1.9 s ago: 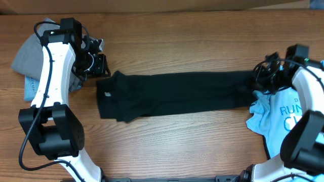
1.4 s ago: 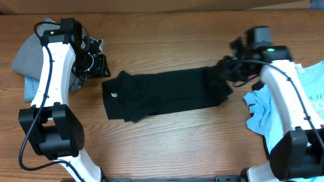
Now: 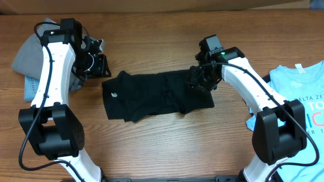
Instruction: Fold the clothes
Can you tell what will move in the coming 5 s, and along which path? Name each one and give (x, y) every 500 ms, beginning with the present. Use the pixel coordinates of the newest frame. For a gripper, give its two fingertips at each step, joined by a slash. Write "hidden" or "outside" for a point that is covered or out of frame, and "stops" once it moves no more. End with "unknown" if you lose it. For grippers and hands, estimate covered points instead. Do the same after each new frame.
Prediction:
robot's left gripper: (104, 76)/(110, 75) (105, 75)/(112, 74) (105, 75)/(112, 74) (105, 75)/(112, 74) (105, 75)/(112, 75) (107, 74)/(110, 74) (107, 75)/(110, 74) (111, 73)/(117, 73) (159, 71)/(165, 74) (160, 73)/(165, 75) (152, 72)/(152, 72)
robot's right gripper: (185, 86)/(195, 88) (166, 98)/(177, 97) (168, 97)/(177, 96) (167, 93)/(167, 93) (162, 91)/(169, 92) (181, 85)/(181, 85) (157, 95)/(157, 95) (174, 82)/(175, 82) (203, 91)/(205, 92) (202, 100)/(203, 101) (202, 102)/(204, 103)

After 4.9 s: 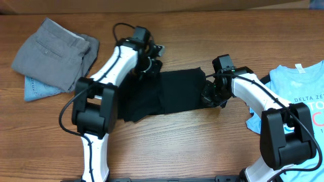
robot's left gripper: (158, 74)/(158, 74) (146, 72)/(150, 71) (165, 81)/(166, 81) (153, 84)/(155, 85) (140, 73)/(144, 74) (104, 74)/(122, 72) (105, 100)/(120, 95) (101, 105)/(114, 99) (102, 101)/(117, 94) (91, 101)/(104, 94) (105, 92)/(120, 90)
robot's right gripper: (202, 102)/(203, 103) (202, 102)/(204, 103) (204, 100)/(205, 100) (201, 104)/(201, 104) (205, 104)/(205, 104) (182, 86)/(191, 89) (180, 96)/(186, 99) stops

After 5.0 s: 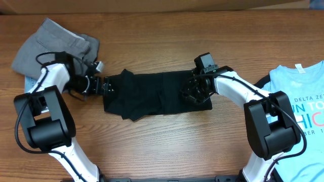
black garment: (156, 94) (158, 94) (159, 94) (151, 93) (139, 91) stops
robot's left gripper: (105, 92)/(120, 90) (113, 96)/(125, 94) (121, 97)/(129, 96) (119, 101)/(120, 101) (105, 69)/(107, 68) (104, 77)/(123, 74) (86, 91)/(105, 86) (85, 92)/(103, 88) (96, 90)/(112, 87) (110, 91)/(111, 91) (106, 68)/(106, 68)
robot's right gripper: (179, 96)/(185, 99) (179, 96)/(185, 99) (179, 96)/(185, 99) (182, 98)/(187, 101) (199, 85)/(205, 88) (202, 85)/(209, 89) (199, 83)/(208, 88) stops

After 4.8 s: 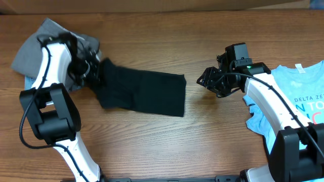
black garment: (136, 89) (144, 90) (151, 90) (154, 89) (154, 88) (153, 88) (153, 88) (154, 89) (152, 91) stops
robot's left gripper: (104, 81)/(105, 81) (127, 69)/(127, 69) (153, 77)/(156, 78) (151, 88)/(154, 90) (141, 86)/(162, 95) (133, 82)/(155, 90) (143, 82)/(162, 94) (150, 96)/(150, 96) (143, 97)/(143, 98) (144, 99)/(154, 105) (133, 88)/(146, 93)
robot's right gripper: (198, 83)/(208, 88) (198, 83)/(208, 88) (198, 83)/(208, 88) (198, 83)/(208, 88) (198, 83)/(208, 88) (197, 84)/(207, 88) (197, 83)/(207, 87) (197, 83)/(207, 87) (197, 83)/(207, 87) (196, 83)/(207, 87) (185, 81)/(198, 85)

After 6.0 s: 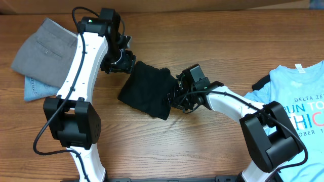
robot's left gripper: (117, 71)/(133, 72) (117, 71)/(133, 72) (117, 71)/(133, 72) (117, 71)/(133, 72) (117, 69)/(134, 70) (117, 68)/(134, 70) (117, 68)/(135, 69) (125, 81)/(129, 81) (133, 105)/(135, 105) (129, 103)/(135, 103) (130, 65)/(138, 65)
robot's right gripper: (163, 102)/(169, 105) (162, 102)/(169, 104) (159, 103)/(168, 106) (162, 104)/(162, 104) (173, 104)/(173, 104) (175, 100)/(176, 100) (180, 102)/(190, 104) (173, 93)/(177, 94) (154, 113)/(156, 113) (163, 111)/(165, 112) (163, 77)/(165, 78)

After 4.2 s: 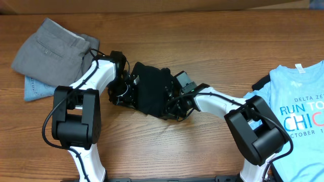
black garment: (150, 90) (149, 91) (149, 91) (149, 91) (149, 91) (149, 91) (149, 92) (150, 93) (130, 75) (84, 30) (63, 42)
robot's left gripper: (131, 107)/(137, 107) (127, 84)/(137, 84) (132, 72)/(138, 72) (130, 79)/(137, 79) (114, 72)/(133, 72) (121, 83)/(139, 83) (135, 88)/(148, 87) (145, 92)/(147, 92) (132, 64)/(134, 64) (77, 31)/(79, 30) (43, 50)/(52, 42)
robot's right gripper: (159, 116)/(161, 117) (159, 93)/(161, 94) (166, 79)/(168, 80) (174, 89)/(175, 89) (173, 83)/(175, 84) (165, 96)/(167, 97) (165, 100)/(166, 100) (164, 101)/(165, 101) (173, 81)/(174, 81) (176, 86)/(177, 86) (177, 86)/(178, 86)

